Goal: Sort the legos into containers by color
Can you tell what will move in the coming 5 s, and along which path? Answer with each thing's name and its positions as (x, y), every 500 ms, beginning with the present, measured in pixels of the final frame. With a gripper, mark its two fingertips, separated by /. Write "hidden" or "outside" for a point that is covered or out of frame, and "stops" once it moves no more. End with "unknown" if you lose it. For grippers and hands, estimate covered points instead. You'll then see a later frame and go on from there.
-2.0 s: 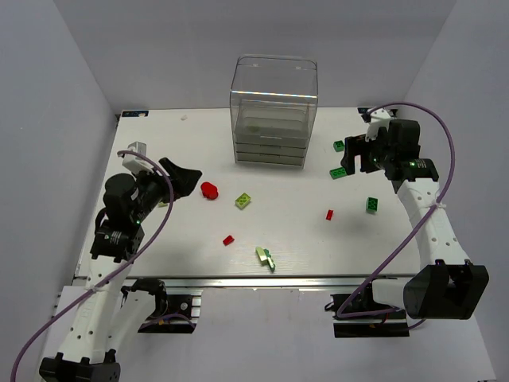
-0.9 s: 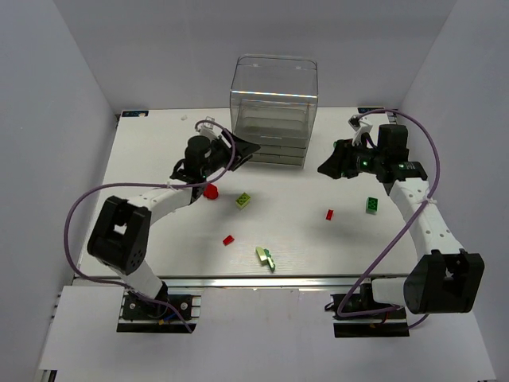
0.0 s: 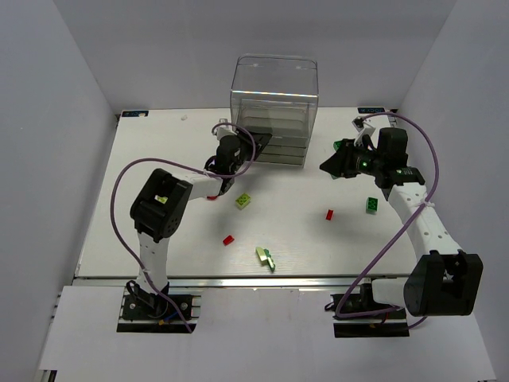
robot's left gripper: (267, 140)/(269, 135) (270, 135)/(270, 134) (267, 137)/(267, 135) (266, 133)/(267, 131) (267, 127)/(268, 125) (268, 121)/(268, 120) (268, 118)/(269, 117) (269, 111)/(270, 110) (261, 113)/(265, 105) (221, 155)/(230, 148) (207, 185)/(223, 172)
robot's right gripper: (320, 166)/(325, 165) (322, 167)/(326, 167) (316, 172)/(325, 168) (312, 165)/(322, 159) (308, 136)/(318, 133) (306, 121)/(314, 121) (305, 114)/(309, 114) (305, 106)/(305, 106) (304, 106)/(304, 106) (304, 95)/(304, 95) (304, 92)/(304, 92)

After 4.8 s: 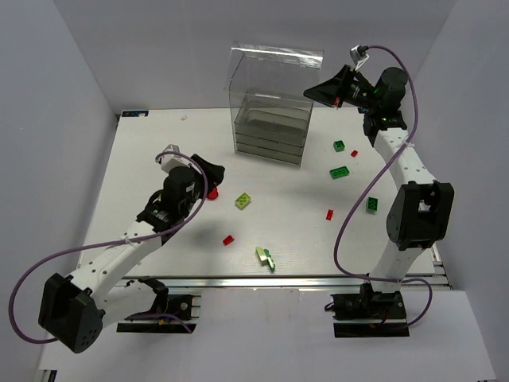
large rounded red lego: (209, 190) (209, 190) (209, 190) (220, 180) (236, 156) (258, 116) (256, 101) (257, 99) (259, 99) hidden (255, 102)
robot's left gripper: (208, 178)/(222, 167) (209, 190)/(226, 174) (203, 203)/(219, 188) (207, 197)/(217, 190) (243, 158)/(252, 152) (263, 122)/(268, 116) (260, 109)/(264, 102) (261, 107)/(263, 97) (265, 106)/(264, 95) (269, 108)/(266, 96) (277, 141)/(278, 139)

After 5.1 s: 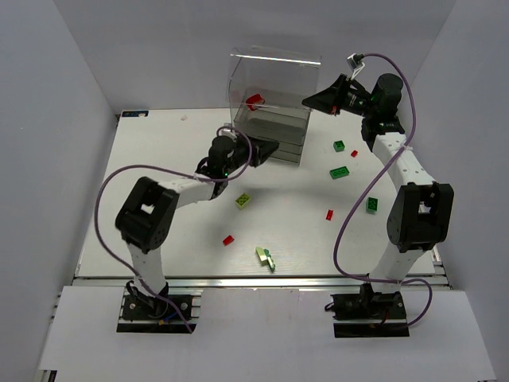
small red lego brick: (228, 240) (228, 240) (228, 240) (228, 239) (229, 236) (242, 182) (255, 129) (262, 109) (267, 116) (267, 121) (267, 121)
robot's left gripper: (277, 145)/(277, 143) (237, 205)/(249, 198) (222, 229)/(238, 228) (222, 236)/(236, 242) (228, 234)/(232, 235) (241, 161)/(245, 159) (251, 126)/(252, 123) (260, 102)/(261, 100) (258, 103)/(263, 94) (262, 114)/(262, 114) (254, 118)/(256, 114)

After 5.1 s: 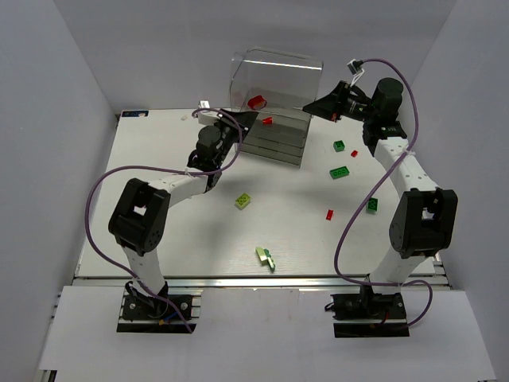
small red lego brick: (329, 215) (329, 215) (329, 215) (329, 215) (329, 215) (329, 215) (329, 215) (329, 215) hidden hidden (284, 118)
robot's left gripper: (254, 115)/(257, 111) (257, 109)/(260, 105) (257, 99)/(260, 94) (258, 91)/(261, 86) (257, 92)/(260, 86) (257, 92)/(260, 87) (257, 92)/(260, 86) (257, 92)/(260, 86) (256, 92)/(259, 86) (255, 92)/(258, 85) (255, 88)/(258, 82)
robot's right gripper: (304, 107)/(304, 107) (303, 106)/(307, 105) (316, 123)/(325, 116) (328, 197)/(333, 177) (344, 228)/(335, 208) (339, 221)/(328, 202) (334, 219)/(324, 205) (332, 216)/(329, 213) (306, 193)/(305, 189) (289, 147)/(291, 143) (289, 122)/(291, 118)

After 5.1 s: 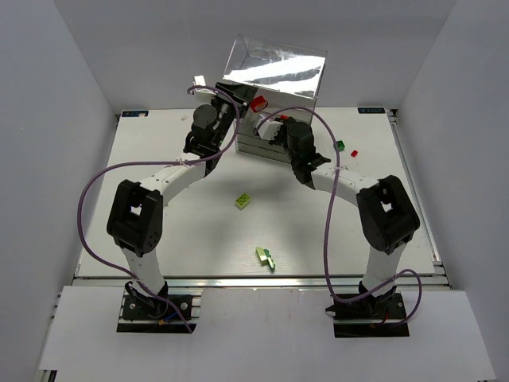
robot's right gripper: (288, 121)/(291, 118) (287, 125)/(293, 113) (281, 133)/(288, 118) (272, 160)/(273, 152) (307, 171)/(309, 168) (344, 157)/(353, 154) (353, 140)/(364, 141) (359, 150)/(372, 153) (351, 153)/(364, 156) (351, 153)/(362, 155) (353, 153)/(359, 155)

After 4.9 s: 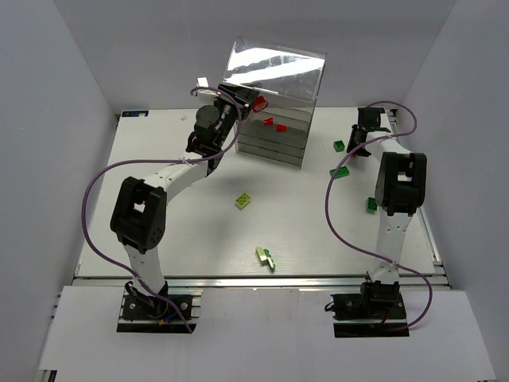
tiny red lego piece: (354, 154) (350, 152) (338, 146) (299, 170) (275, 131) hidden hidden (245, 127) (245, 127) hidden (245, 127)
robot's left gripper: (258, 91)/(260, 84) (258, 91)/(260, 85) (257, 91)/(260, 84) (256, 90)/(259, 84) (256, 90)/(259, 83) (256, 90)/(259, 83) (255, 89)/(258, 83) (255, 89)/(258, 83) (254, 93)/(257, 86) (247, 130)/(251, 123) (250, 146)/(250, 146)
robot's right gripper: (353, 153)/(359, 155) (355, 153)/(355, 153) (338, 145)/(340, 143) (299, 170)/(299, 167) (276, 129)/(277, 127) (280, 113)/(281, 111) (280, 122)/(281, 109) (276, 124)/(276, 121) (271, 140)/(271, 140) (279, 166)/(279, 166) (285, 168)/(285, 168)

